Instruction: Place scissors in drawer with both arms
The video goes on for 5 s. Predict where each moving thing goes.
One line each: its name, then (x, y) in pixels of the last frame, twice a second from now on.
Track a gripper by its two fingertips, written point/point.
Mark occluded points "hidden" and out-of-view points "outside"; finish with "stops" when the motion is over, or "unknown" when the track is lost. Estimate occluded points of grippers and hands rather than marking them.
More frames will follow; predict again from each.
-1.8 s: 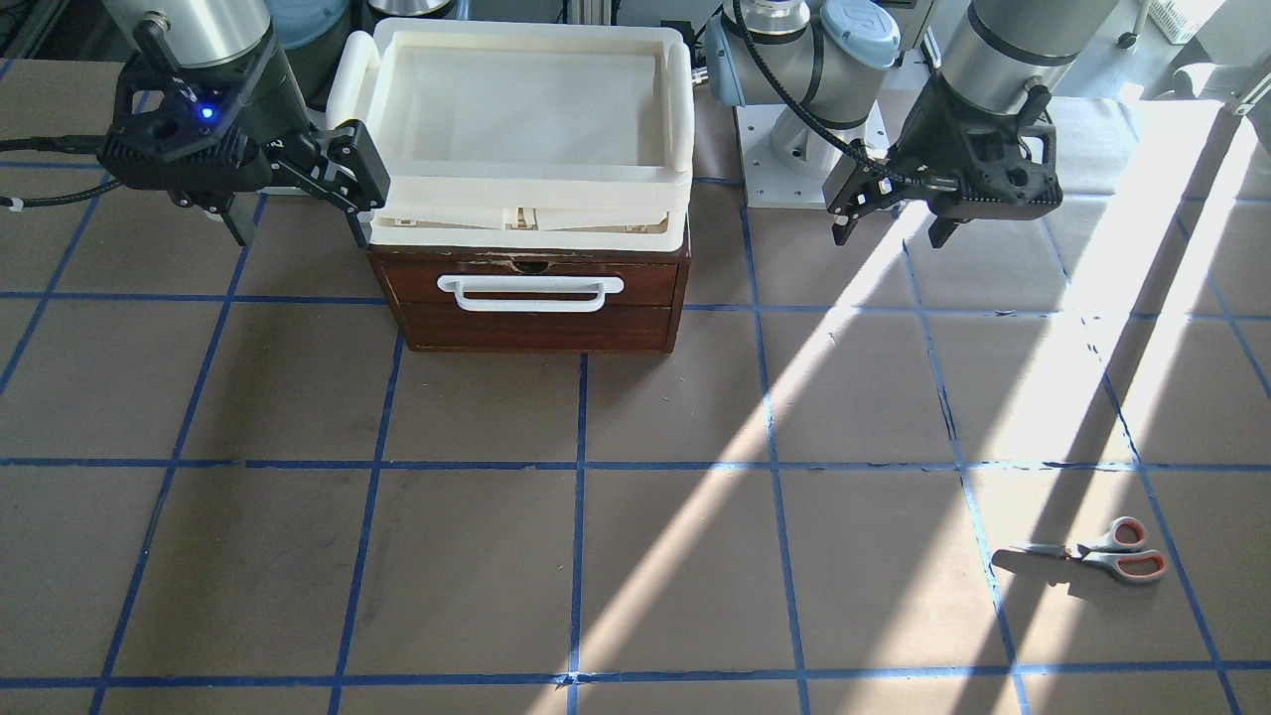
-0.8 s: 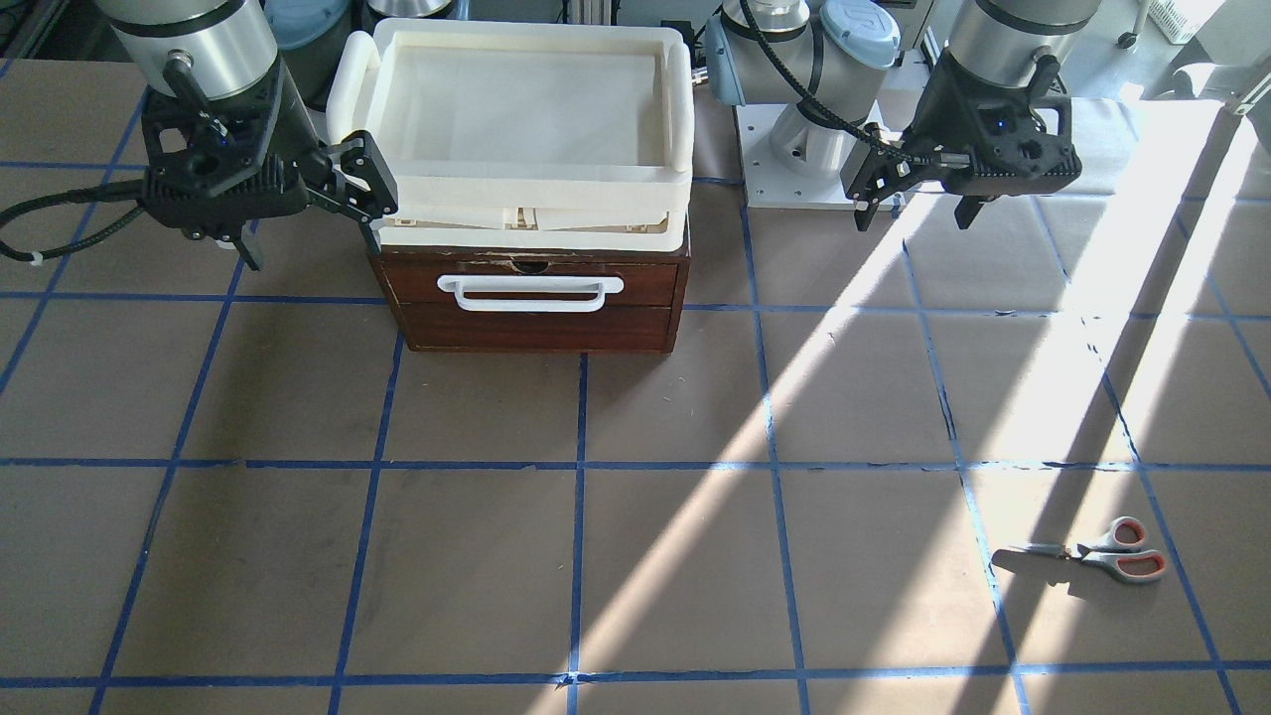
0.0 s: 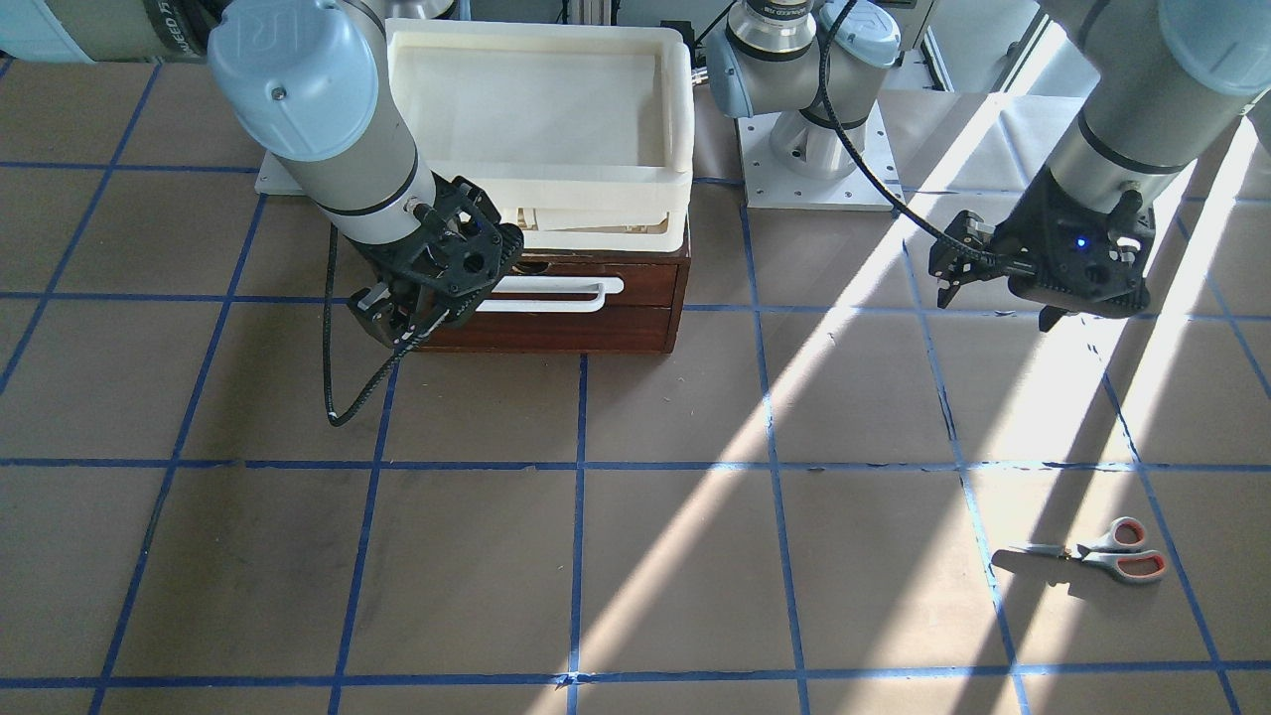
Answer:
wooden drawer with white handle: (530, 234) (530, 234) (530, 234) (530, 234) (530, 234) (530, 234) (530, 240) (529, 250) (526, 277) (523, 312) (522, 335)
robot's left gripper: (1035, 327)/(943, 304) (1092, 419)/(1014, 364) (1127, 468)/(1067, 402) (1131, 525)/(1081, 457) (1133, 569)/(1093, 498) (1108, 585)/(1074, 515) (1094, 587)/(1063, 517) (1100, 586)/(1071, 519) (1095, 583)/(1071, 523) (1088, 568)/(1076, 540) (1091, 568)/(1081, 539)
robot's right gripper: (484, 259)/(426, 327) (511, 261)/(480, 338) (510, 293)/(502, 372) (529, 293)/(533, 364) (535, 289)/(539, 357) (537, 286)/(542, 349) (539, 300)/(543, 347) (528, 320)/(531, 358) (525, 352)/(527, 391) (520, 400)/(523, 440) (520, 433)/(523, 473)

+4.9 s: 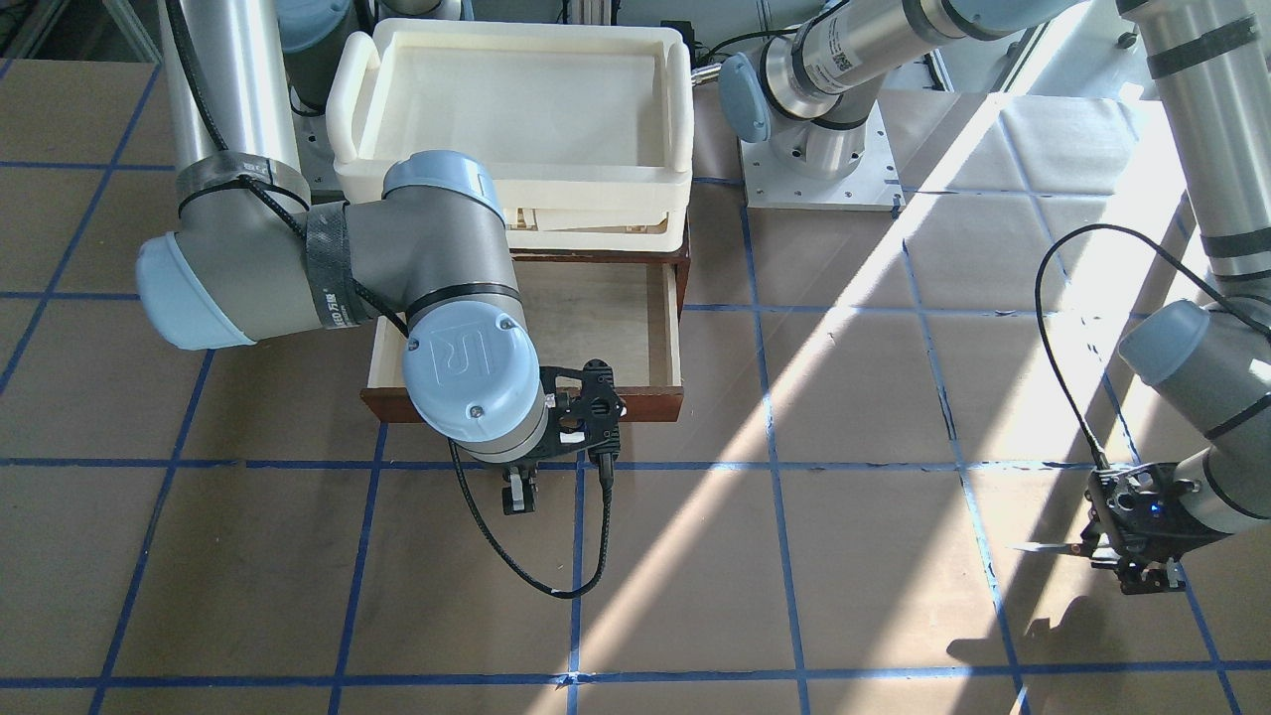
scissors with orange-grey handles: (1106, 550) (1044, 530) (982, 510) (900, 480) (804, 442) (707, 404) (659, 382) (623, 364) (586, 345) (578, 353) (577, 366)
robot's left gripper: (1091, 568)/(1080, 540) (1072, 565)/(1063, 534) (988, 540)/(984, 507) (890, 505)/(890, 472) (822, 469)/(824, 437) (703, 429)/(706, 398) (613, 377)/(618, 348) (581, 356)/(587, 329) (571, 358)/(578, 331) (567, 364)/(575, 337) (563, 375)/(574, 331)
robot's right gripper: (521, 427)/(524, 467) (508, 447)/(510, 490) (513, 447)/(514, 489) (520, 444)/(521, 488) (479, 391)/(446, 458) (431, 260)/(337, 311) (422, 177)/(318, 186) (392, 168)/(288, 160) (341, 231)/(233, 216) (350, 249)/(241, 237) (353, 252)/(245, 240)

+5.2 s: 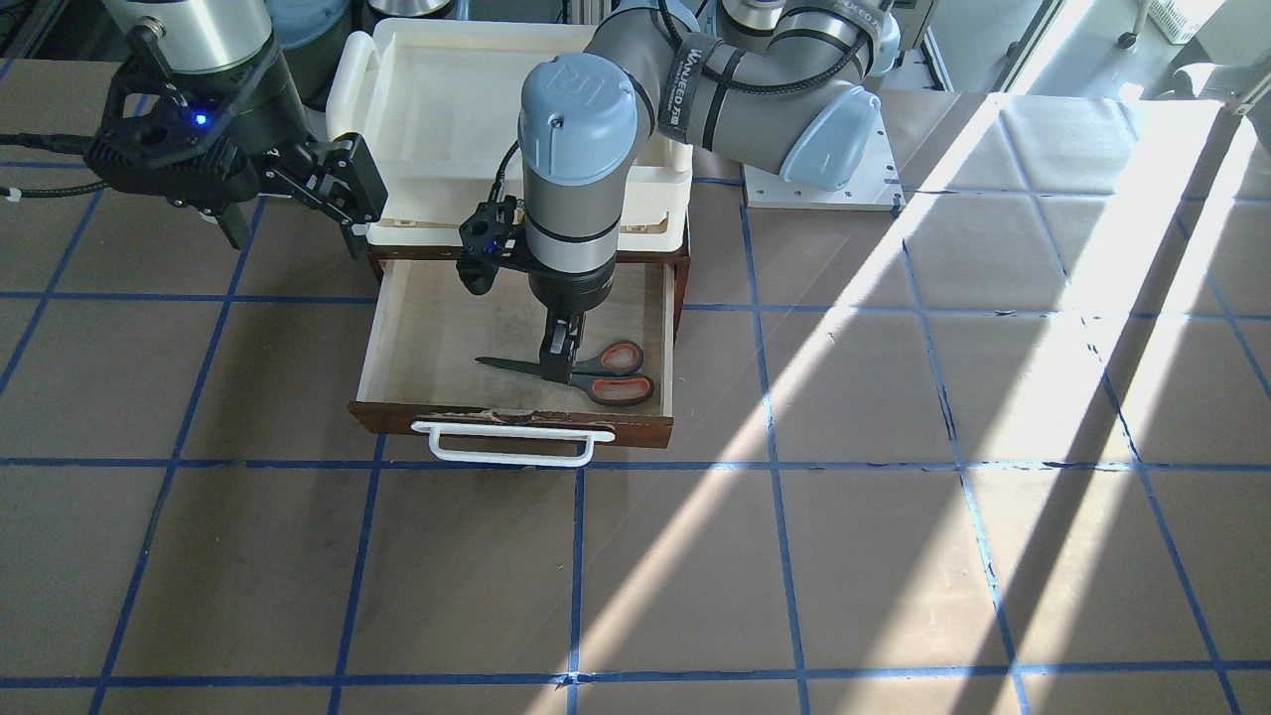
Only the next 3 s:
robot's left gripper: (561, 376)/(574, 319) (599, 362)/(585, 303) (706, 354)/(636, 303) (883, 338)/(784, 316) (941, 331)/(842, 331) (914, 286)/(816, 282) (938, 262)/(842, 263)

